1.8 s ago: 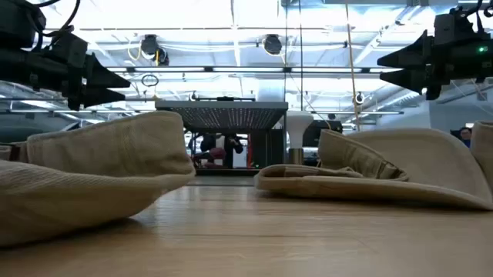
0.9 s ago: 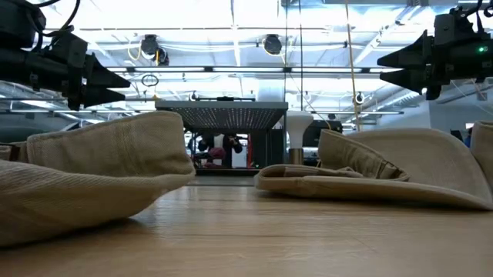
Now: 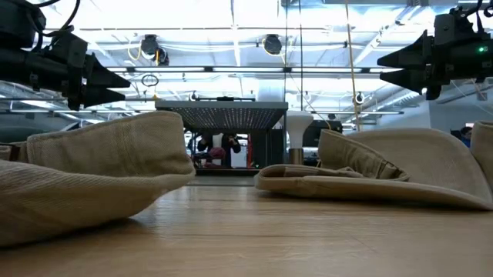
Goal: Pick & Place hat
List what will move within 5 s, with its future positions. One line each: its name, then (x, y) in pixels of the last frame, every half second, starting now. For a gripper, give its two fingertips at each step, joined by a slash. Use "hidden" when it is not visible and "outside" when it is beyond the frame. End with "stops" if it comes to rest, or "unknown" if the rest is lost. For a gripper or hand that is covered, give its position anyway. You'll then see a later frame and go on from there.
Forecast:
robot's right gripper: (375, 69)/(377, 83) (375, 69)/(377, 83) (375, 69)/(377, 83) (375, 70)/(377, 83) (372, 63)/(376, 76) (367, 36)/(371, 47) (368, 1)/(365, 20) outside/(376, 14) outside/(391, 15) (395, 16)/(394, 35) (372, 49)/(382, 59)

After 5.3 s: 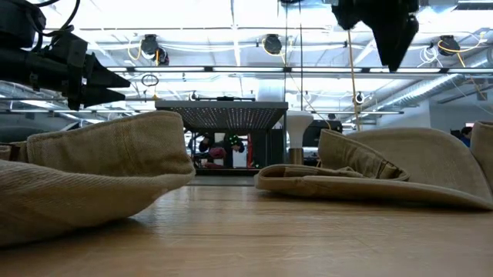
dark green cap: hidden hidden hidden hidden hidden hidden hidden (438, 121) (418, 87) (404, 64) (386, 50)
robot's right gripper: (386, 78)/(394, 82) (380, 120)/(386, 120) (391, 151)/(395, 147) (412, 185)/(414, 180) (438, 201)/(436, 196) (447, 197)/(446, 196) (449, 142)/(448, 141) (435, 92)/(434, 92) (401, 59)/(400, 59) (383, 30)/(383, 31) (371, 11)/(371, 12)

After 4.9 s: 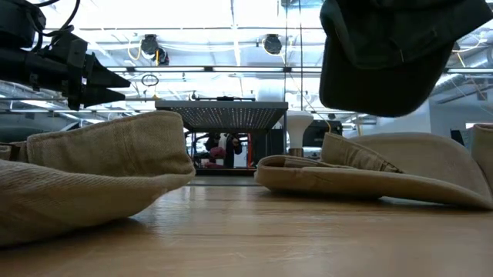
dark green cap: (391, 50) (362, 49) (321, 58) (301, 59) (277, 47) (258, 54) (245, 65) (236, 76) (226, 88) stops
robot's right gripper: (375, 12)/(375, 13) (348, 17)/(347, 18) (309, 26)/(309, 27) (292, 38)/(292, 38) (269, 21)/(269, 21) (253, 28)/(253, 27) (238, 42)/(238, 42) (227, 63)/(227, 62) (222, 74)/(222, 74) (219, 82)/(219, 82) (224, 83)/(224, 82)

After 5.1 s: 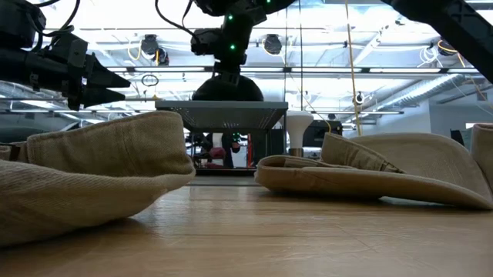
robot's right gripper: (224, 84)/(224, 83) (219, 88)/(220, 83) (219, 80)/(222, 70) (216, 79)/(220, 67) (221, 59)/(226, 46) (233, 20)/(242, 13) outside outside (346, 3)/(358, 18) (387, 79)/(397, 88) (410, 136)/(416, 142)

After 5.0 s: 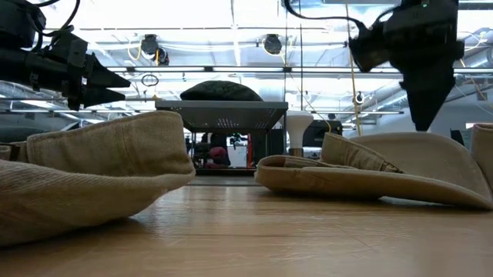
tan visor cap: (381, 170) (382, 169) (382, 169) (377, 165) (377, 173) (330, 96) hidden hidden hidden hidden hidden
robot's left gripper: (126, 98)/(130, 86) (126, 98)/(130, 86) (126, 98)/(130, 86) (126, 98)/(130, 86) (127, 94)/(131, 78) (131, 69)/(127, 43) outside outside outside outside outside
robot's right gripper: (410, 136)/(416, 142) (401, 151)/(406, 160) (409, 152)/(410, 156) (410, 155)/(410, 156) (415, 171)/(415, 171) (384, 101)/(384, 102) outside outside outside outside outside

